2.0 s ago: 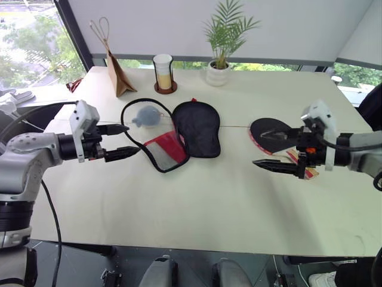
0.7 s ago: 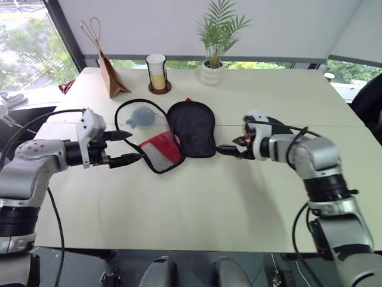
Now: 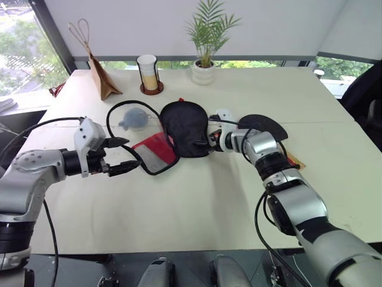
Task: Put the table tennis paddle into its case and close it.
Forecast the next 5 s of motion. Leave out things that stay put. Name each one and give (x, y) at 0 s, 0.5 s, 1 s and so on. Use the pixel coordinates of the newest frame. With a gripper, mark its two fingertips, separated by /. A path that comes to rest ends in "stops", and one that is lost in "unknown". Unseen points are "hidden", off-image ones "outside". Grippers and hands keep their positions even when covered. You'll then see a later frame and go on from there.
table tennis paddle: (267, 137) (267, 137) (271, 137) (274, 138) (276, 139) (276, 139) (276, 139) (276, 139) (276, 139) (261, 133) (245, 125)
red and black paddle case: (159, 135) (157, 140) (173, 162) (186, 173) (195, 178) (195, 178) (195, 178) (195, 178) (195, 178) (192, 178) (187, 179)
blue plush whale keychain: (134, 119) (134, 119) (145, 127) (156, 133) (164, 135) stops
left gripper: (143, 162)/(130, 141) (142, 161)/(129, 139) (142, 158)/(130, 137) (144, 159)/(132, 138) (146, 162)/(134, 141) (148, 163)/(136, 142) (149, 164)/(138, 143) (152, 165)/(142, 143) (160, 167)/(153, 142) (162, 164)/(157, 137) (159, 161)/(154, 135)
right gripper: (193, 143)/(204, 138) (196, 147)/(200, 145) (218, 164)/(221, 161) (233, 172)/(237, 169) (242, 178)/(245, 175) (256, 165)/(266, 158) (272, 149)/(292, 137) (281, 162)/(300, 153) (286, 161)/(297, 157) (276, 156)/(286, 150) (260, 150)/(270, 143)

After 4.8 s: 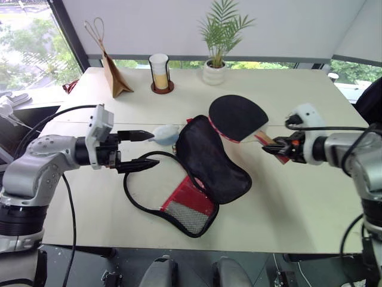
table tennis paddle: (244, 123) (247, 128) (228, 141) (213, 151) (209, 154) (208, 156) stops
left gripper: (160, 161)/(155, 136) (159, 160)/(153, 135) (159, 161)/(153, 136) (160, 163)/(154, 137) (160, 165)/(153, 140) (160, 164)/(153, 139) (152, 169)/(145, 144) (134, 175)/(126, 156) (126, 178)/(118, 166) (128, 180)/(122, 173) (130, 182)/(125, 181)
right gripper: (261, 148)/(272, 140) (257, 153)/(267, 148) (240, 166)/(249, 160) (225, 178)/(233, 170) (222, 180)/(230, 172) (216, 182)/(228, 169) (220, 174)/(235, 157) (222, 172)/(237, 152) (221, 175)/(234, 154) stops

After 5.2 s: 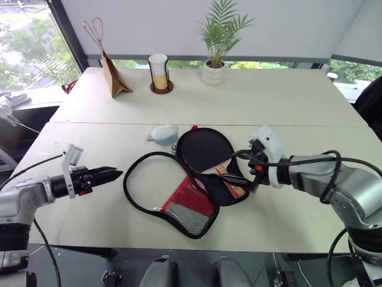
red and black paddle case: (187, 181) (187, 181) (187, 181) (188, 180) (196, 169) (214, 164) (212, 166) stops
left gripper: (124, 172)/(117, 169) (137, 175)/(128, 171) (142, 180)/(135, 175) (146, 186)/(142, 183) (161, 153)/(157, 152) (208, 132)/(205, 130) (221, 103)/(216, 102) (174, 117)/(162, 105) (168, 142)/(158, 127) (171, 158)/(162, 142) (165, 174)/(159, 155)
right gripper: (218, 175)/(232, 154) (217, 175)/(231, 155) (220, 173)/(234, 152) (232, 157)/(248, 137) (257, 123)/(280, 102) (260, 124)/(285, 104) (261, 121)/(287, 102) (227, 136)/(247, 115) (220, 153)/(236, 138) (232, 175)/(245, 168) (227, 178)/(239, 170)

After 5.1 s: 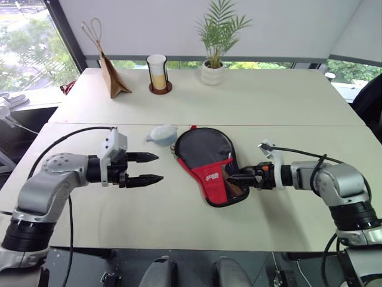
table tennis paddle: (210, 157) (210, 161) (211, 167) (215, 173) (218, 178) stops
red and black paddle case: (211, 166) (212, 171) (213, 178) (217, 184) (221, 191) stops
blue plush whale keychain: (163, 135) (164, 137) (165, 139) (169, 142) (172, 145) stops
left gripper: (164, 178)/(159, 157) (164, 173)/(158, 153) (164, 169)/(158, 150) (165, 170)/(158, 150) (166, 170)/(159, 150) (167, 171)/(159, 150) (166, 171)/(159, 151) (165, 167)/(157, 148) (163, 159)/(155, 141) (161, 152)/(152, 134) (165, 147)/(156, 129)
right gripper: (226, 179)/(238, 170) (224, 185)/(233, 181) (225, 194)/(229, 193) (229, 206)/(234, 204) (234, 217)/(238, 215) (234, 217)/(237, 215) (236, 212)/(240, 210) (240, 186)/(250, 178) (225, 165)/(240, 148) (211, 173)/(224, 155) (203, 178)/(214, 158)

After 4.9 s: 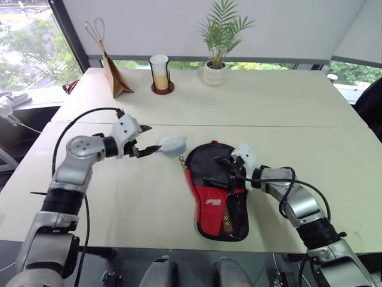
blue plush whale keychain: (173, 146) (176, 147) (177, 147) (177, 138) (189, 127) (213, 123) (231, 125) (239, 127) (226, 124) stops
left gripper: (162, 146)/(153, 127) (176, 152)/(169, 135) (177, 150)/(175, 143) (176, 139)/(174, 135) (189, 127)/(187, 124) (214, 123)/(212, 119) (232, 126)/(230, 122) (242, 129)/(239, 124) (233, 124)/(224, 117) (222, 137)/(211, 121) (228, 169)/(217, 151)
right gripper: (203, 178)/(214, 158) (203, 179)/(214, 158) (203, 179)/(213, 158) (203, 179)/(213, 159) (201, 182)/(211, 161) (198, 180)/(209, 161) (196, 180)/(208, 161) (195, 181)/(207, 162) (197, 181)/(209, 162) (211, 174)/(225, 156) (238, 142)/(260, 127)

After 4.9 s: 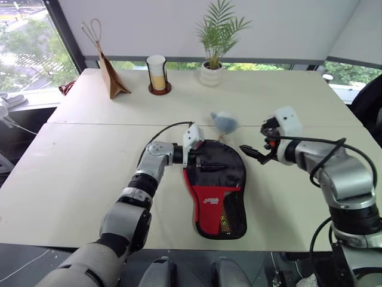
blue plush whale keychain: (225, 123) (225, 123) (225, 123) (223, 124) (231, 124) (242, 127) (253, 138) (261, 153) (263, 174) (266, 196) (269, 215)
left gripper: (229, 166)/(217, 149) (224, 179)/(217, 159) (223, 180)/(218, 160) (223, 179)/(218, 160) (224, 179)/(219, 160) (225, 180)/(220, 160) (225, 178)/(221, 160) (224, 177)/(223, 159) (224, 178)/(224, 160) stops
right gripper: (239, 146)/(261, 131) (233, 124)/(255, 113) (219, 122)/(234, 114) (217, 126)/(223, 121) (225, 124)/(229, 121) (237, 127)/(241, 123) (249, 142)/(252, 137) (259, 156)/(262, 150) (265, 178)/(268, 172) (270, 201)/(273, 194) (276, 221)/(279, 211)

